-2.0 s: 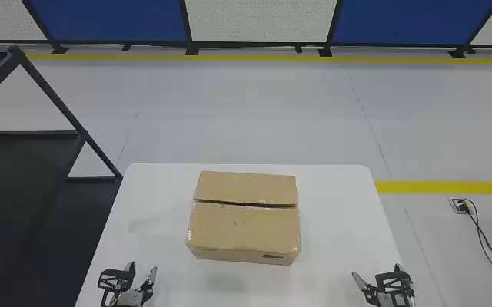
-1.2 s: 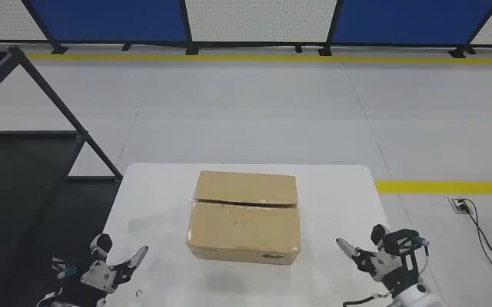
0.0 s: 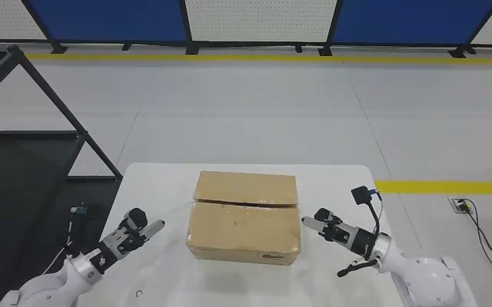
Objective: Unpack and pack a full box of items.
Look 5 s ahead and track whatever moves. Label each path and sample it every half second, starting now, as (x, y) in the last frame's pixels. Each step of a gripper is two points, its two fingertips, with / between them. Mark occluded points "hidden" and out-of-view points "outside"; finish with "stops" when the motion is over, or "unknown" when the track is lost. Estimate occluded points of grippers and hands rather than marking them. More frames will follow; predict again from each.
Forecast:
brown cardboard box: (244, 218) (244, 218) (244, 218) (244, 218) (243, 223) (242, 231) stops
robot's left gripper: (141, 213)/(163, 223) (147, 212)/(167, 216) (158, 213)/(174, 212) (161, 215)/(176, 216) (169, 218)/(185, 219) (171, 226)/(187, 226) (174, 233)/(192, 235) (178, 236)/(196, 239) (177, 235)/(195, 238) (153, 216)/(161, 218) (144, 216)/(147, 217)
robot's right gripper: (303, 220)/(317, 216) (298, 217)/(310, 215) (292, 212)/(300, 212) (310, 234)/(297, 222) (309, 298)/(293, 262) outside/(283, 289) outside/(279, 285) (276, 299)/(277, 278) (283, 305)/(278, 279) (304, 242)/(288, 242) (299, 226)/(286, 235)

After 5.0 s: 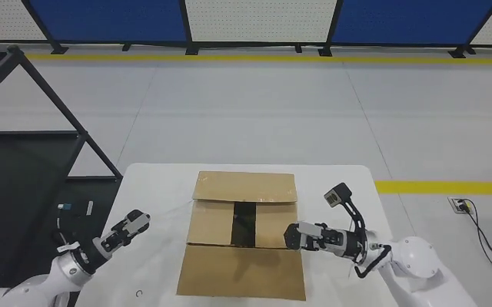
brown cardboard box: (242, 230) (242, 230) (242, 230) (242, 229) (242, 219) stops
robot's left gripper: (144, 216)/(147, 217) (147, 208)/(143, 207) (150, 217)/(146, 214) (153, 220)/(148, 217) (149, 219)/(144, 216) (143, 222)/(137, 219) (143, 223)/(136, 220) (145, 226)/(137, 222) (140, 218)/(135, 216) (128, 217)/(123, 214) (144, 231)/(143, 228)
robot's right gripper: (299, 226)/(286, 235) (282, 188)/(281, 217) (288, 153)/(278, 183) (285, 148)/(276, 180) (283, 126)/(273, 160) (273, 128)/(275, 161) (268, 136)/(275, 168) (275, 119)/(273, 152) (263, 144)/(257, 172) (257, 168)/(257, 195) (220, 194)/(240, 212)

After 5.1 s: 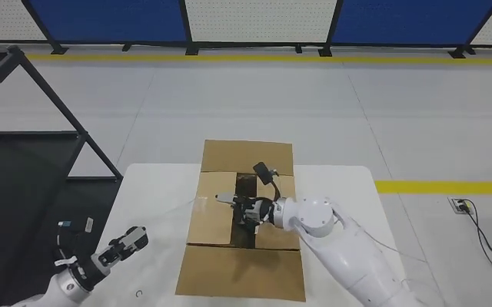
robot's left gripper: (143, 232)/(142, 229) (148, 235)/(152, 235) (148, 242)/(159, 246) (148, 228)/(170, 226) (141, 230)/(163, 221) (133, 242)/(158, 229) (135, 246)/(161, 231) (121, 233)/(143, 219) (112, 215)/(128, 209) (174, 200)/(177, 197) (219, 204)/(230, 189)
robot's right gripper: (217, 195)/(237, 213) (203, 181)/(217, 198) (165, 177)/(186, 194) (150, 178)/(172, 195) (165, 165)/(179, 181) (206, 162)/(211, 170) (227, 169)/(228, 176) (237, 169)/(235, 177) (250, 175)/(246, 183) (303, 195)/(284, 191) (326, 215)/(305, 209)

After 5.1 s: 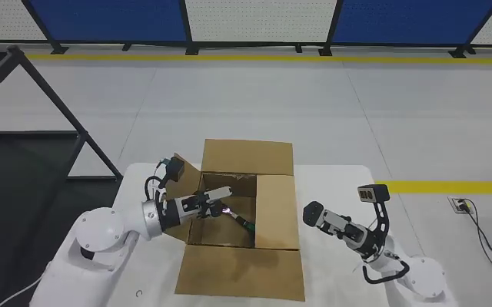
brown cardboard box: (234, 218) (234, 218) (234, 218) (235, 218) (238, 217) stops
robot's left gripper: (219, 204)/(230, 189) (235, 221)/(259, 211) (253, 221)/(276, 210) (267, 202)/(290, 194) (296, 192)/(324, 185) (315, 192)/(344, 184) (287, 156)/(308, 149) (181, 155)/(185, 154) (112, 175)/(93, 175) (75, 203)/(37, 208) (80, 205)/(38, 212)
robot's right gripper: (326, 215)/(305, 209) (332, 216)/(308, 210) (345, 226)/(319, 217) (345, 242)/(314, 225) (370, 246)/(333, 225) (344, 243)/(323, 229) (330, 225)/(327, 226) (327, 226)/(327, 232) (313, 214)/(313, 210) (221, 205)/(248, 191) (217, 200)/(246, 187)

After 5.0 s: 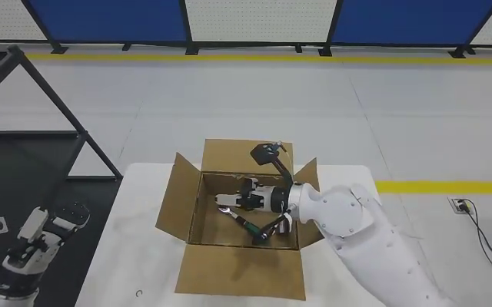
robot's left gripper: (80, 205)/(38, 212) (68, 205)/(20, 210) (62, 208)/(12, 210) (71, 210)/(24, 212) (85, 212)/(44, 214) (92, 212)/(56, 214) (90, 214)/(52, 219) (89, 216)/(49, 221) (84, 218)/(45, 223) (80, 218)/(39, 223) (83, 219)/(44, 225)
robot's right gripper: (217, 200)/(246, 187) (208, 215)/(246, 188) (215, 225)/(253, 198) (217, 224)/(248, 193) (221, 231)/(251, 200) (217, 229)/(247, 199) (228, 224)/(248, 206) (233, 225)/(246, 214) (234, 229)/(245, 219) (237, 232)/(244, 225) (247, 223)/(250, 220)

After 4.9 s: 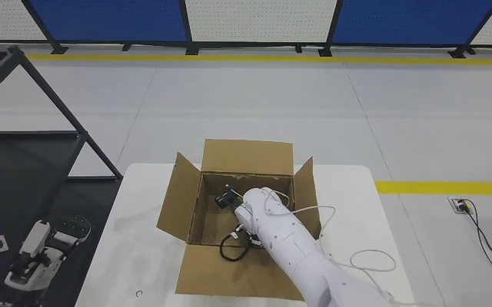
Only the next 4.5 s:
brown cardboard box: (241, 216) (240, 216) (238, 215) (234, 212) (234, 212) (234, 212) (234, 212) (235, 211) (236, 208) (237, 206)
green-handled ratchet wrench: hidden hidden hidden hidden hidden hidden hidden hidden (245, 193) (239, 184)
robot's left gripper: (81, 219)/(40, 225) (87, 219)/(49, 225) (84, 220)/(45, 226) (82, 222)/(42, 229) (86, 222)/(49, 229) (83, 222)/(45, 228) (84, 222)/(46, 229) (86, 221)/(48, 229) (96, 220)/(60, 228) (103, 219)/(68, 227)
robot's right gripper: (245, 224)/(247, 222) (255, 227)/(258, 224) (247, 230)/(263, 217) (243, 223)/(257, 214) (240, 223)/(255, 214) (242, 227)/(256, 219) (245, 222)/(251, 219) (243, 209)/(243, 209) (239, 201)/(239, 200) (233, 189)/(233, 188)

